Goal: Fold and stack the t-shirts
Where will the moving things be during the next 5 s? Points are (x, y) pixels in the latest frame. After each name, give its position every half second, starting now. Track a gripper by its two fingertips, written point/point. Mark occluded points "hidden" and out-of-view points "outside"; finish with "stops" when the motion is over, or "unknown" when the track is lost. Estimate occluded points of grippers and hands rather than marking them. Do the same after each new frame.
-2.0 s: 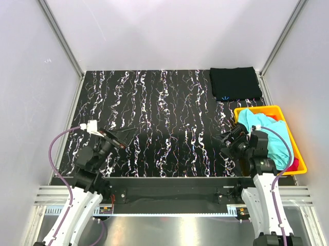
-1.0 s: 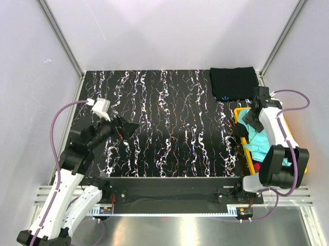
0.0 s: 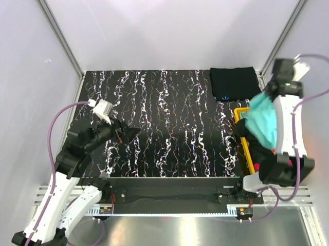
turquoise t-shirt: (265, 121) (214, 104) (184, 134) (184, 134) (184, 134) (185, 129) (192, 121) (178, 136) (164, 125) (158, 120) (155, 118)
robot's left gripper: (126, 122)/(140, 128) (127, 125)/(139, 125) (133, 137)/(145, 133) (163, 141)/(176, 144) (170, 142)/(177, 145) (168, 128)/(168, 128) (140, 121)/(140, 121) (128, 127)/(128, 127) (115, 103)/(117, 103) (118, 116)/(130, 115) (143, 148)/(150, 149)
robot's right gripper: (272, 93)/(272, 93) (213, 69)/(213, 69) (194, 139)/(203, 144) (204, 115)/(214, 122) (203, 115)/(214, 119) (212, 114)/(212, 114) (232, 98)/(232, 98) (224, 100)/(224, 100) (195, 75)/(197, 77) (202, 112)/(208, 115) (201, 152)/(207, 155)

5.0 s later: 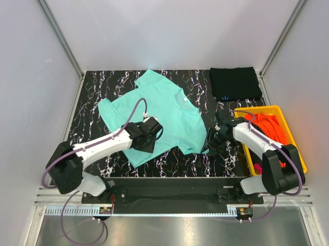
turquoise t-shirt: (155, 118) (155, 118) (155, 118) (155, 118) (156, 118) (157, 118) (157, 118) (157, 118) (157, 113) (159, 110) (174, 130)
robot's left gripper: (144, 149)/(150, 150) (147, 152)/(152, 153) (149, 152)/(151, 153) (150, 144)/(150, 144) (148, 142)/(148, 142) (147, 143)/(147, 143) (146, 143)/(146, 143) (145, 142)/(145, 142) (130, 128)/(130, 128) (83, 103)/(83, 103) (63, 107)/(63, 107)
robot's right gripper: (201, 152)/(207, 155) (200, 149)/(206, 152) (200, 150)/(206, 153) (205, 147)/(209, 150) (208, 149)/(214, 153) (212, 149)/(217, 152) (210, 149)/(217, 152) (212, 147)/(212, 147) (214, 112)/(214, 112) (242, 73)/(242, 73) (256, 86)/(256, 86)

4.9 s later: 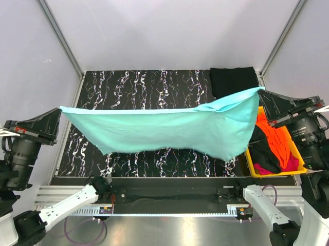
turquoise t-shirt: (175, 129) (168, 139) (171, 134) (173, 139) (176, 132) (168, 121) (166, 120) (168, 124) (170, 128) stops
robot's left gripper: (61, 108)/(61, 108) (84, 87)/(84, 87) (48, 107)/(48, 107) (74, 88)/(74, 88) (104, 93)/(104, 93) (111, 90)/(111, 90) (107, 88)/(107, 88) (114, 104)/(114, 104) (112, 111)/(112, 111) (111, 115)/(111, 115) (111, 119)/(111, 119)
robot's right gripper: (258, 87)/(258, 87) (239, 71)/(239, 71) (265, 92)/(265, 92) (257, 72)/(257, 72) (206, 60)/(206, 60) (195, 69)/(195, 69) (195, 67)/(195, 67) (198, 81)/(198, 81) (202, 89)/(202, 89) (202, 101)/(202, 101) (202, 103)/(202, 103)

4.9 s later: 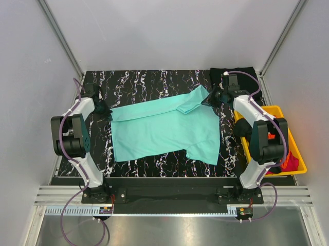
turquoise t-shirt: (170, 129) (170, 129) (169, 129) (169, 129) (169, 129) (166, 126) (163, 124) stops
robot's left gripper: (111, 119)/(111, 119) (111, 121)/(111, 121) (111, 121)/(111, 121) (103, 120)/(110, 116) (115, 113)/(119, 110) (113, 116)/(118, 111) (107, 110)/(114, 104) (109, 134)/(116, 128) (107, 157)/(113, 150) (106, 160)/(111, 153) (109, 155)/(109, 154)
robot's right gripper: (202, 103)/(202, 103) (202, 105)/(202, 105) (203, 119)/(203, 119) (205, 115)/(210, 118) (201, 94)/(202, 94) (203, 98)/(203, 98) (200, 89)/(204, 92) (204, 103)/(213, 108) (202, 134)/(211, 138) (207, 142)/(216, 148) (207, 147)/(215, 153)

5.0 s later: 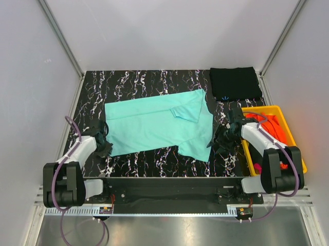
turquoise t-shirt: (163, 124) (163, 124) (163, 124) (163, 124) (161, 125) (159, 122) (158, 119) (157, 117) (156, 116) stops
robot's left gripper: (109, 155)/(109, 154) (110, 155)/(110, 155) (111, 155)/(111, 155) (111, 155)/(111, 155) (109, 158)/(109, 158) (107, 150)/(107, 150) (105, 132)/(105, 132) (104, 129)/(104, 129) (105, 126)/(105, 126) (103, 127)/(103, 127) (103, 124)/(103, 124)
robot's right gripper: (207, 146)/(216, 152) (208, 155)/(214, 160) (205, 154)/(210, 159) (207, 156)/(207, 156) (208, 154)/(208, 154) (207, 134)/(207, 134) (199, 108)/(199, 108) (192, 98)/(192, 98) (191, 99)/(191, 99) (191, 96)/(191, 96) (191, 97)/(191, 97)

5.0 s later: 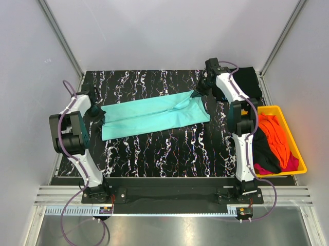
turquoise t-shirt: (155, 115) (155, 114) (155, 114) (155, 114) (156, 114) (156, 115) (159, 120) (163, 131) (165, 132) (167, 127) (172, 124)
robot's left gripper: (103, 124)/(103, 124) (101, 124)/(103, 123) (96, 112)/(102, 107) (118, 122)/(121, 120) (120, 127)/(122, 124) (119, 126)/(123, 122) (130, 137)/(136, 133) (153, 167)/(160, 165) (158, 150)/(168, 150) (146, 149)/(158, 151) (159, 154)/(170, 154)
robot's right gripper: (191, 97)/(191, 97) (191, 94)/(192, 95) (195, 95)/(201, 98) (176, 107)/(180, 109) (172, 98)/(176, 100) (178, 100)/(185, 103) (188, 107)/(198, 110) (187, 107)/(197, 111) (180, 111)/(191, 113) (171, 93)/(184, 94) (174, 81)/(188, 83)

